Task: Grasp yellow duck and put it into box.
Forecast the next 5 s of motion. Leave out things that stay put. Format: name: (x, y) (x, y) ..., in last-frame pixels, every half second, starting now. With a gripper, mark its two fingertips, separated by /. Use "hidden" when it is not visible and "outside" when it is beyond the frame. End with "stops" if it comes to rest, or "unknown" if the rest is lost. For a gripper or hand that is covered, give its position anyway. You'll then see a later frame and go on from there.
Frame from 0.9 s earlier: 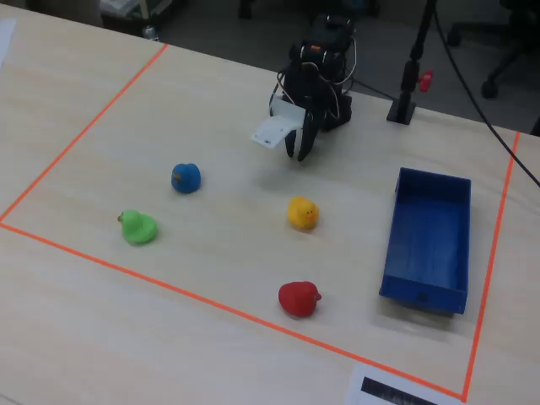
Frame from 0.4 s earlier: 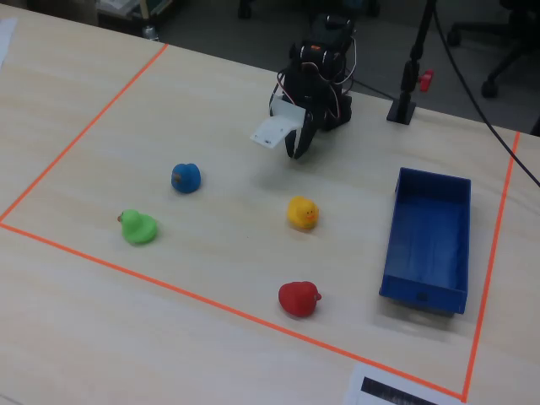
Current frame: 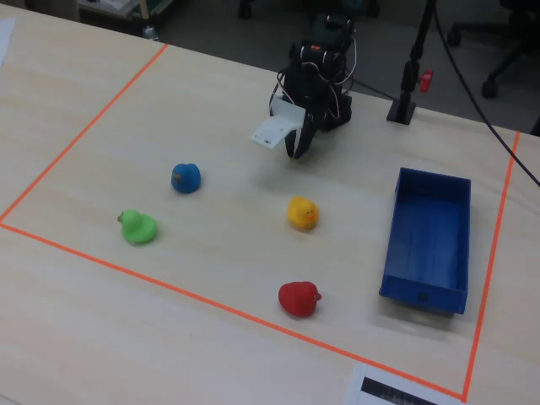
yellow rubber duck: (303, 213) (303, 213) (303, 213) (302, 213) (300, 213) (320, 192) (422, 188) (437, 228) (428, 223) (421, 223) (417, 224)
gripper: (294, 158)/(294, 159) (301, 154)/(343, 168) (281, 193)/(322, 211) (289, 201)/(328, 218) (292, 214)/(310, 220) (314, 185)/(318, 186) (419, 193)/(424, 195) (426, 210)/(470, 218) (320, 116)/(332, 114) (291, 166)/(291, 166) (290, 158)/(293, 159)

